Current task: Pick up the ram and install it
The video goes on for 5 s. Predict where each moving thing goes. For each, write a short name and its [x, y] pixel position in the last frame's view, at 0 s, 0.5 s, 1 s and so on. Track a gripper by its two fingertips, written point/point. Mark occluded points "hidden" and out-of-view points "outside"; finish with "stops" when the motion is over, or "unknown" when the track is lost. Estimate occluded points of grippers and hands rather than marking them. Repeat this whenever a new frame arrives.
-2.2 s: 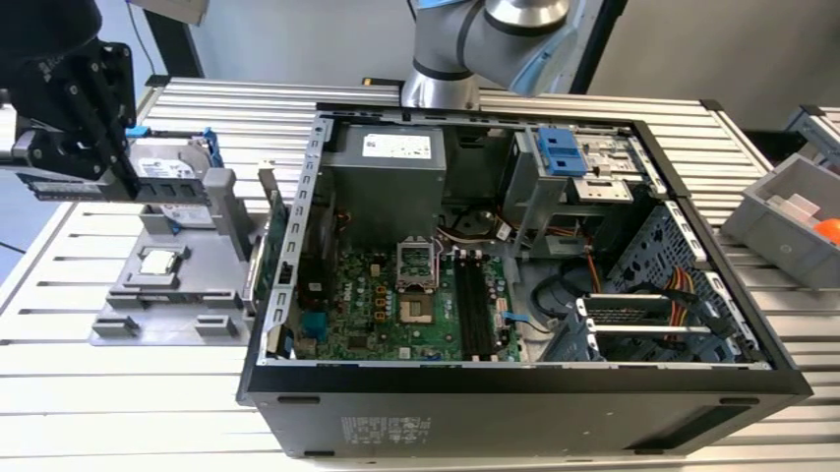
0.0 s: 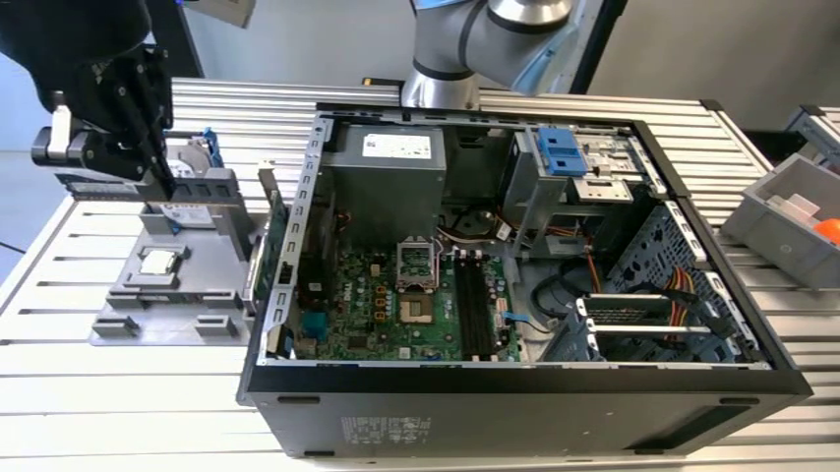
RAM stick: [152, 190] [163, 190] [171, 190] [179, 190] [187, 190] [195, 190] [204, 190] [213, 190] [220, 190] [227, 190] [235, 190]
gripper: [161, 191]/[161, 191] [173, 192]/[173, 192] [181, 192]/[181, 192] [188, 192]/[188, 192] [195, 192]/[195, 192] [203, 192]/[203, 192] [214, 192]/[214, 192] [223, 193]/[223, 193] [231, 193]/[231, 193] [236, 193]/[236, 193] [243, 193]/[243, 193]

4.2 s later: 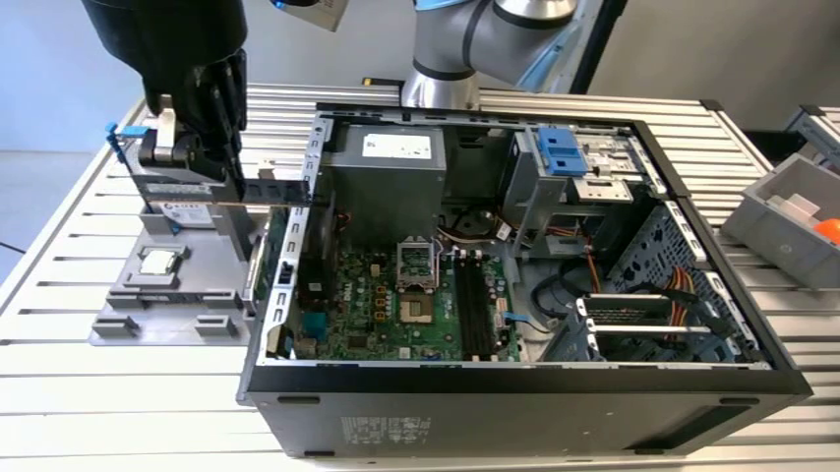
RAM stick: [223, 190] [231, 190] [239, 190] [248, 190] [260, 190] [271, 190] [283, 191] [295, 191] [306, 191] [316, 191] [327, 191]
gripper: [233, 193]/[233, 193] [238, 193]/[238, 193] [247, 193]/[247, 193] [257, 193]/[257, 193] [268, 193]/[268, 193] [280, 194]/[280, 194] [293, 194]/[293, 194] [304, 194]/[304, 194] [315, 194]/[315, 194] [325, 195]/[325, 195] [335, 195]/[335, 195]

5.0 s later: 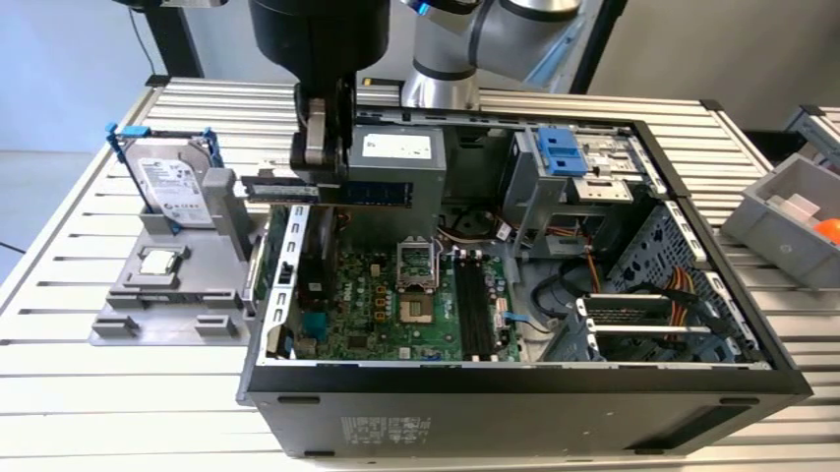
RAM stick: [327, 191] [339, 191] [352, 191] [364, 191] [375, 191] [387, 191] [397, 191] [405, 191] [410, 191] [415, 191] [422, 191]
gripper: [335, 195]/[335, 195] [347, 195]/[347, 195] [360, 195]/[360, 195] [370, 195]/[370, 195] [383, 195]/[383, 195] [395, 195]/[395, 195] [406, 195]/[406, 195] [412, 195]/[412, 195] [414, 195]/[414, 195] [422, 196]/[422, 196] [426, 197]/[426, 197]

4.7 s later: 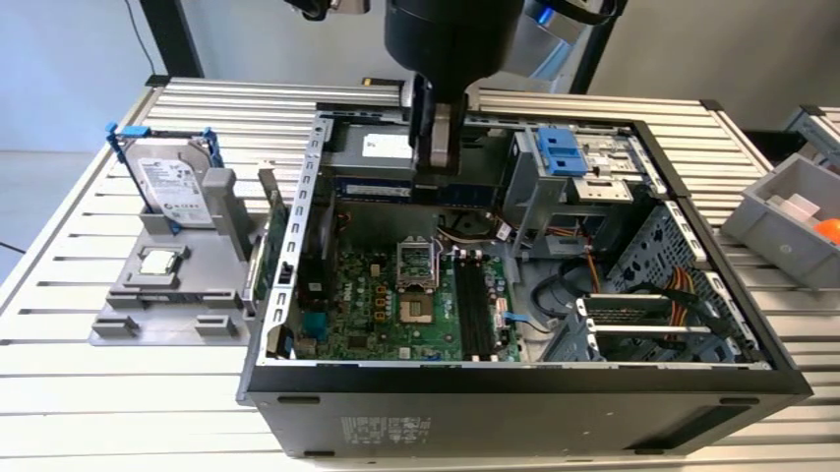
RAM stick: [416, 191] [425, 190] [440, 190] [458, 189] [472, 187] [484, 187] [491, 185] [496, 182] [504, 178] [515, 177] [524, 177]
gripper: [423, 197]/[423, 197] [429, 196]/[429, 196] [444, 195]/[444, 195] [462, 194]/[462, 194] [477, 192]/[477, 192] [488, 191]/[488, 191] [492, 190]/[492, 190] [497, 188]/[497, 188] [506, 182]/[506, 182] [520, 182]/[520, 182] [527, 182]/[527, 182]

